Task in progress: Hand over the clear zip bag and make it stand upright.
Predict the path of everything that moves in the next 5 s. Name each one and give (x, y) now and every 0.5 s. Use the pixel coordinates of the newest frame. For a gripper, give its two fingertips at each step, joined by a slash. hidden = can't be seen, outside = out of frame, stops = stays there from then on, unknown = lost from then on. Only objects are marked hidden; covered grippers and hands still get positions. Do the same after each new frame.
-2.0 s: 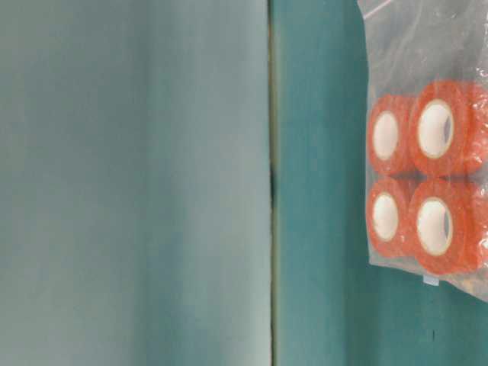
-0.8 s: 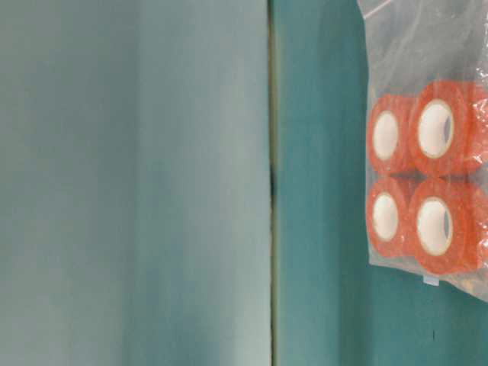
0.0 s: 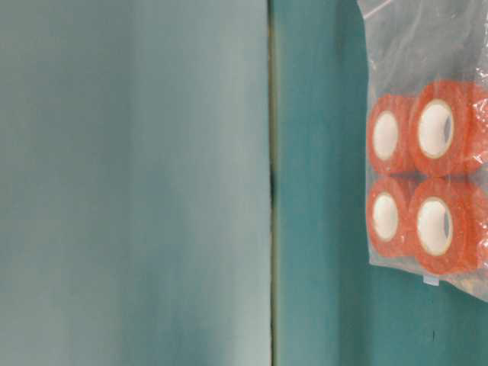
clear zip bag of red tape rolls: (433, 136) (433, 136) (433, 136) (432, 134) (431, 133) (377, 123) (285, 108) (253, 108) (248, 132) (254, 140) (260, 146)
left gripper: outside (369, 3)/(396, 0) (397, 50)/(425, 0) (403, 43)/(419, 14) (408, 37)/(413, 28) (305, 69)/(307, 65) (183, 100)/(186, 94) (150, 122)/(151, 117) (164, 142)/(166, 138) (171, 148)/(172, 144) (177, 154)/(178, 150)

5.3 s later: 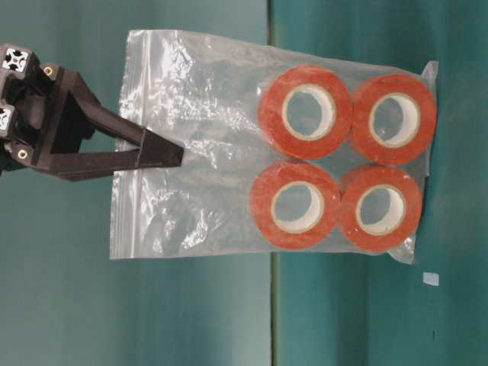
clear zip bag of red tape rolls: (265, 150) (262, 157) (259, 163) (262, 163) (269, 158) (270, 159) (269, 161) (270, 161) (272, 159) stops
left gripper: (181, 157)/(182, 153) (178, 160)/(180, 156) (176, 163)/(178, 159) (179, 161)/(180, 157) (186, 156)/(187, 152) (187, 157)/(188, 154) (186, 162)/(187, 158) (188, 162)/(188, 159) (191, 161)/(192, 157) (194, 160)/(195, 156) (195, 160)/(196, 156)
right gripper: outside outside outside outside outside outside outside (263, 335)/(274, 355) (339, 264)/(331, 282) (399, 203)/(377, 219) (396, 179)/(379, 197)

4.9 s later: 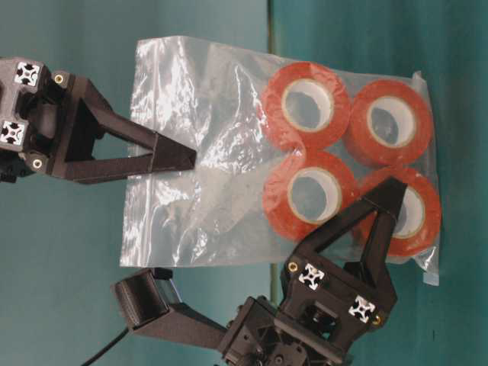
left gripper: (194, 160)/(195, 156) (197, 158)/(198, 154) (179, 151)/(181, 148) (161, 144)/(165, 142) (143, 137)/(148, 136) (124, 90)/(133, 92) (89, 47)/(95, 44) (87, 20)/(94, 17) stops
right gripper: (400, 181)/(380, 201) (382, 172)/(374, 183) (385, 173)/(377, 182) (387, 174)/(379, 182) stops

